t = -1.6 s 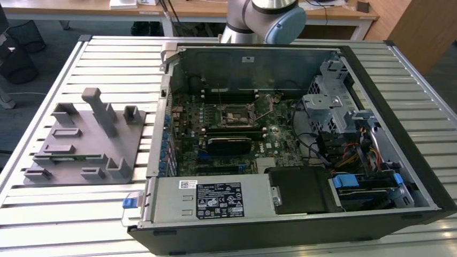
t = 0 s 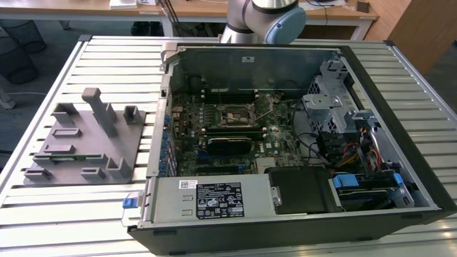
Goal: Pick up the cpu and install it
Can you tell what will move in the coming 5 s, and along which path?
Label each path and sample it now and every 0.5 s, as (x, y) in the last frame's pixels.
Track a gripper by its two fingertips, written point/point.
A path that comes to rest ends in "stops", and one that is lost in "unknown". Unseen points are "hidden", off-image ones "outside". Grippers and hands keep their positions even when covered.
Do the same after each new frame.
square silver CPU: hidden hidden hidden hidden (1, 40) (7, 40) (13, 39) (19, 39) (25, 39) (32, 39) (39, 39)
gripper: outside outside (2, 46)/outside (12, 46)/outside (20, 46)/outside (28, 46)/outside (35, 46)/(5, 46) (44, 46)/(14, 46) (51, 46)/(21, 46) (56, 46)/(27, 46) (64, 46)/(35, 46)

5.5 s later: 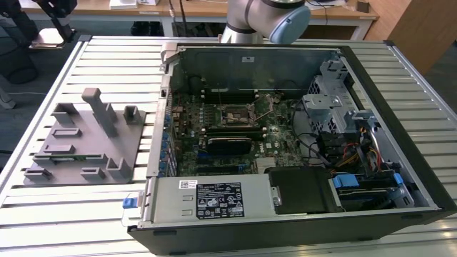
square silver CPU: (48, 39) (58, 39) (67, 39) (76, 39) (85, 39) (94, 39) (102, 39) (110, 39) (118, 40) (126, 40) (138, 41)
gripper: (73, 46)/(43, 46) (82, 46)/(53, 46) (91, 47)/(62, 46) (99, 47)/(70, 47) (107, 47)/(79, 47) (115, 47)/(87, 47) (123, 47)/(95, 47) (131, 47)/(102, 47) (138, 47)/(110, 47) (145, 48)/(117, 47) (154, 48)/(127, 48)

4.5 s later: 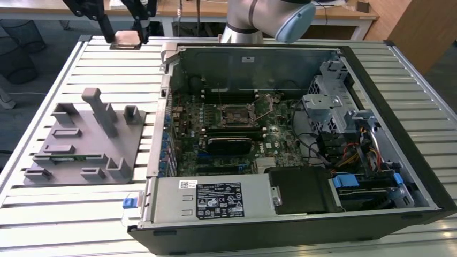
square silver CPU: (126, 40) (138, 41) (151, 42) (166, 44) (177, 45) (186, 46) (197, 47) (208, 49) (218, 50) (220, 53) (222, 57)
gripper: (145, 48)/(117, 47) (154, 48)/(127, 48) (168, 50)/(141, 49) (182, 51)/(156, 51) (194, 53)/(168, 53) (202, 54)/(175, 54) (212, 55)/(187, 55) (224, 56)/(198, 56) (230, 57)/(205, 57) (232, 61)/(207, 61) (234, 64)/(210, 64)

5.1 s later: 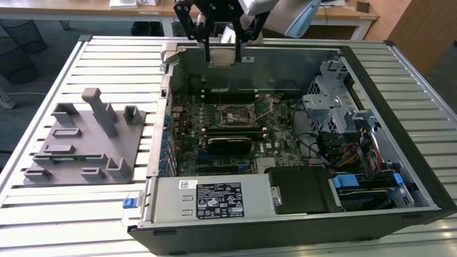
square silver CPU: (222, 58) (228, 60) (234, 61) (239, 61) (244, 62) (248, 62) (251, 62) stops
gripper: (235, 65)/(210, 65) (239, 67)/(216, 67) (245, 68)/(222, 68) (254, 68)/(231, 68) (257, 69)/(234, 69) (259, 69)/(236, 69) (262, 69)/(239, 69) stops

